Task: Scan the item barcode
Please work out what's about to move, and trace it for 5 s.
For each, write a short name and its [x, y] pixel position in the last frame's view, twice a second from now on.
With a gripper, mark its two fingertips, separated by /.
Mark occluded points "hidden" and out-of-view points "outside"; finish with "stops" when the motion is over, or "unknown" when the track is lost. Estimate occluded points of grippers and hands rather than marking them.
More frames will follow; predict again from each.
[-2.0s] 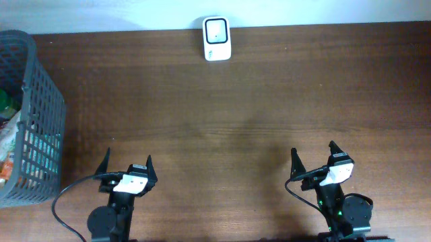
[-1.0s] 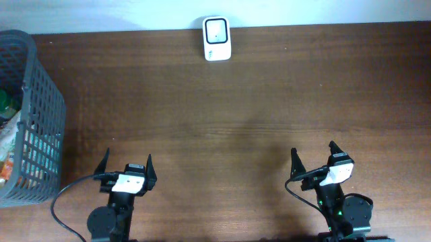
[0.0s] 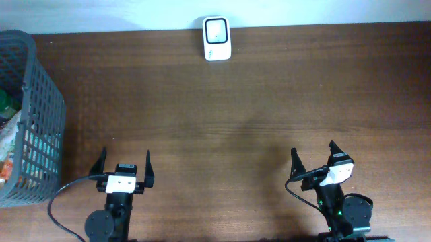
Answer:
small orange packet: [9, 169] [9, 169] [9, 169] [9, 169] [9, 169] [9, 169] hidden hidden hidden hidden [32, 167]
robot's left gripper: [105, 152]/[145, 154] [93, 130]/[138, 135] [108, 101]/[149, 112] [39, 61]/[85, 52] outside outside outside/[25, 133] outside/[31, 138] [0, 137]/[20, 136] [4, 132]/[15, 131] [5, 129]/[6, 128]

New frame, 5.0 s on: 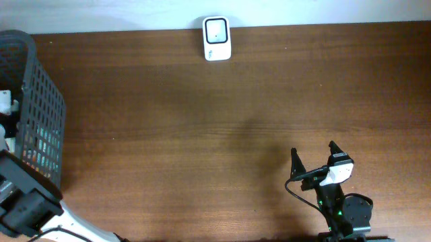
white tube with gold cap: [7, 136] hidden hidden [202, 112] [235, 118] [254, 123] [247, 121] [261, 122] [271, 124] stops
robot's left gripper: [5, 129]/[6, 128] outside [117, 61]/[118, 61] [202, 109]/[202, 109] [238, 111]/[239, 111] [254, 117]/[254, 117] [243, 114]/[247, 114] [251, 119]/[262, 120] [250, 99]/[281, 107] [166, 38]/[205, 42] [20, 43]/[59, 20]

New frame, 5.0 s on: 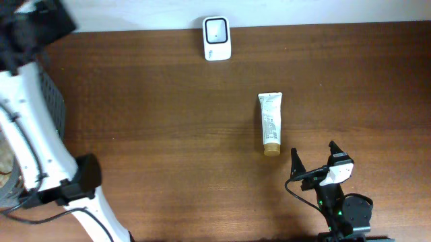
robot's left gripper: [20, 43]/[59, 20] outside outside outside outside outside outside outside/[0, 100] outside/[4, 98] outside/[2, 94] outside

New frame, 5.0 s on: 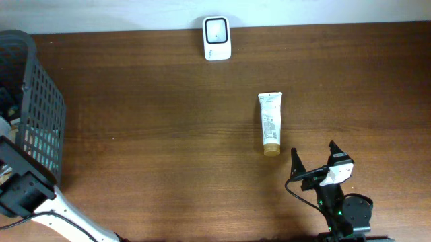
jar with green lid: [4, 106] [1, 106] hidden hidden [87, 40] [195, 73] [237, 101] [250, 111] stops
robot's left gripper: outside outside outside outside [79, 30]/[105, 30] [195, 65]/[216, 71] [232, 86]/[250, 94] [247, 98]/[266, 109] [246, 92]/[272, 106] [134, 20]/[172, 22] outside

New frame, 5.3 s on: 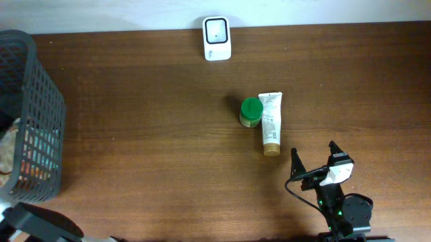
teal packet: [38, 148] [38, 148] [38, 148] [36, 144] [19, 107] [69, 65] [178, 102] [210, 125] [213, 128] stops
robot's left gripper: outside/[4, 123] [3, 153]/[22, 136] [25, 149]/[43, 136] [37, 144]/[37, 144] outside [61, 55]/[61, 55] [183, 99]/[183, 99] [211, 113]/[221, 110] [177, 100]/[206, 94] [10, 78]/[50, 53] outside

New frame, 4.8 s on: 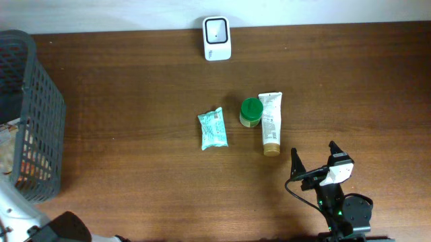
small orange packet: [32, 169] [32, 169] [32, 169] [32, 169] [26, 162] [16, 152] hidden [175, 89] [192, 124] stops
robot's left gripper: outside outside/[4, 151] outside/[23, 158] [6, 180]/[32, 156] [17, 174]/[31, 162] [4, 150]/[15, 139] [3, 57]/[17, 48] [174, 88]/[188, 89] [188, 119]/[201, 119] [179, 120]/[208, 112] [137, 81]/[170, 71]

